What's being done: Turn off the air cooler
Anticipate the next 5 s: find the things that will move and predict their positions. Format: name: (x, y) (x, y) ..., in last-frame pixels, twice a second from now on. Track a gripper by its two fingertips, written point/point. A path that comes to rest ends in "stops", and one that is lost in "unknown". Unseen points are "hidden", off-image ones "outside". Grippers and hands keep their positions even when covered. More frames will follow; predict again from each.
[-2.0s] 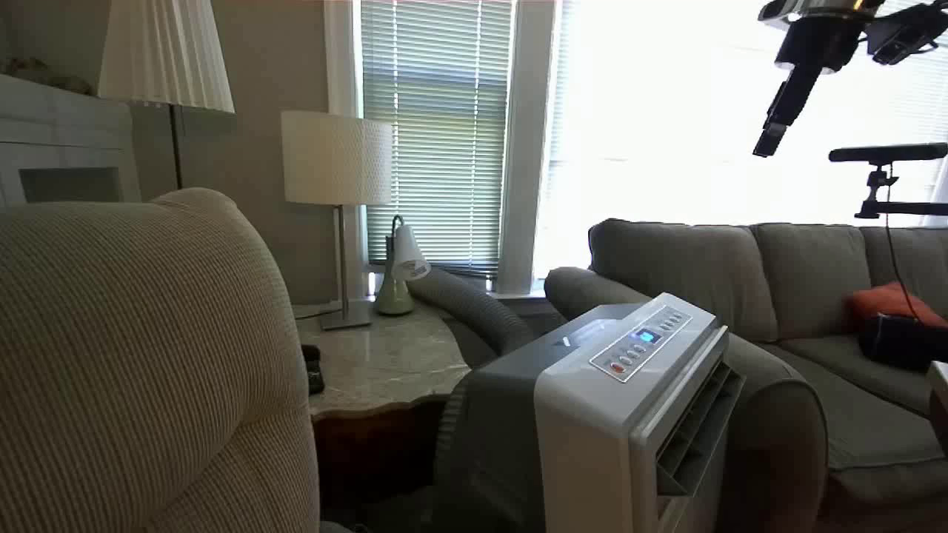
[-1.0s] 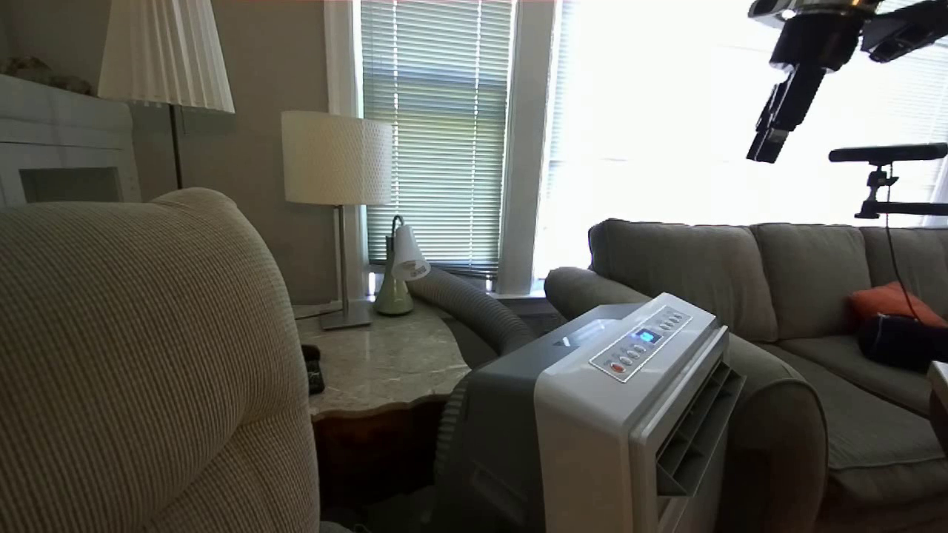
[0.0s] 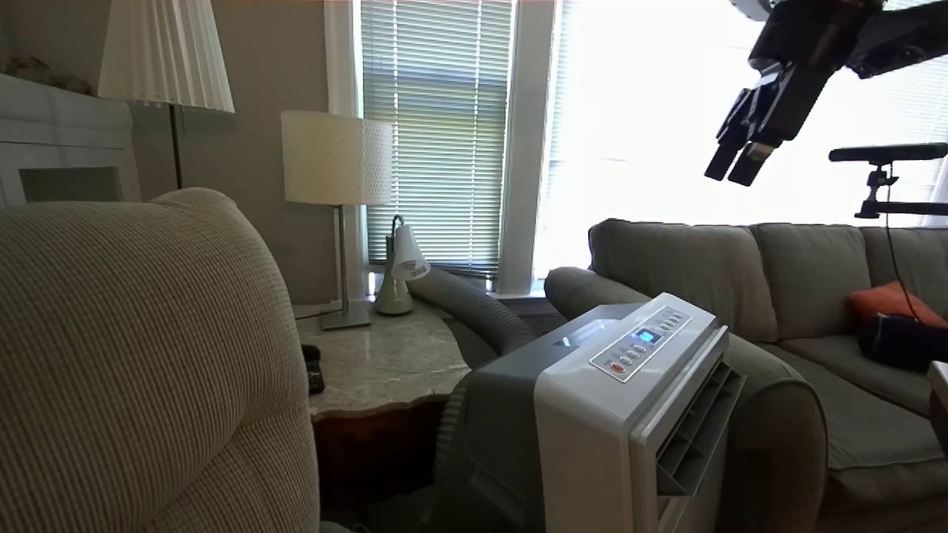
gripper: (712, 179)/(736, 184) (680, 223)/(699, 240) (661, 248)/(672, 271) (660, 249)/(671, 272) (664, 272)/(670, 287) (672, 297)/(672, 298) (659, 312)/(659, 312) (644, 322)/(644, 323) (637, 332)/(637, 332) (636, 339)/(636, 339) (637, 343)/(637, 344)

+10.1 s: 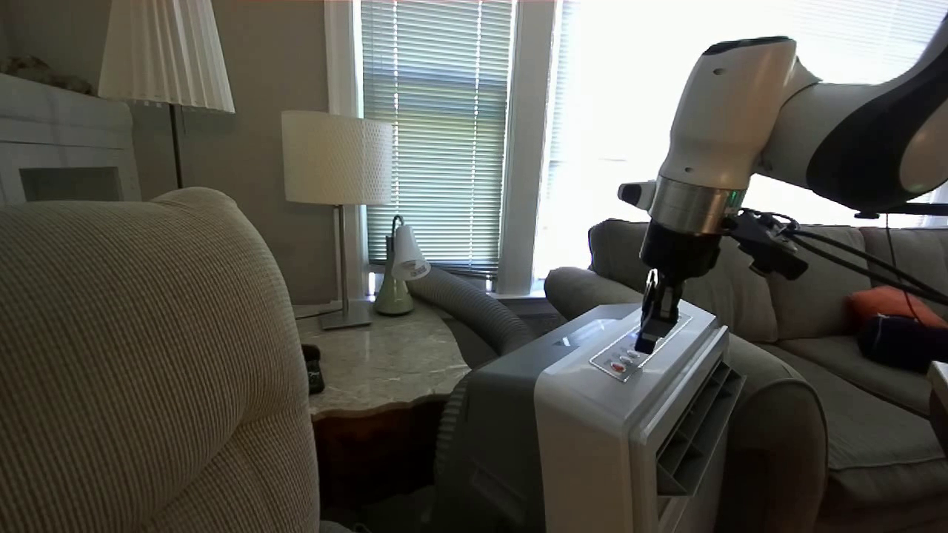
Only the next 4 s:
gripper: (643, 351)/(643, 351) (642, 352)/(642, 352) (641, 358)/(641, 358) (640, 358)/(640, 358) (639, 353)/(639, 353) (651, 327)/(651, 330) (671, 290)/(675, 311) (710, 258)/(716, 287) (710, 260)/(717, 289)

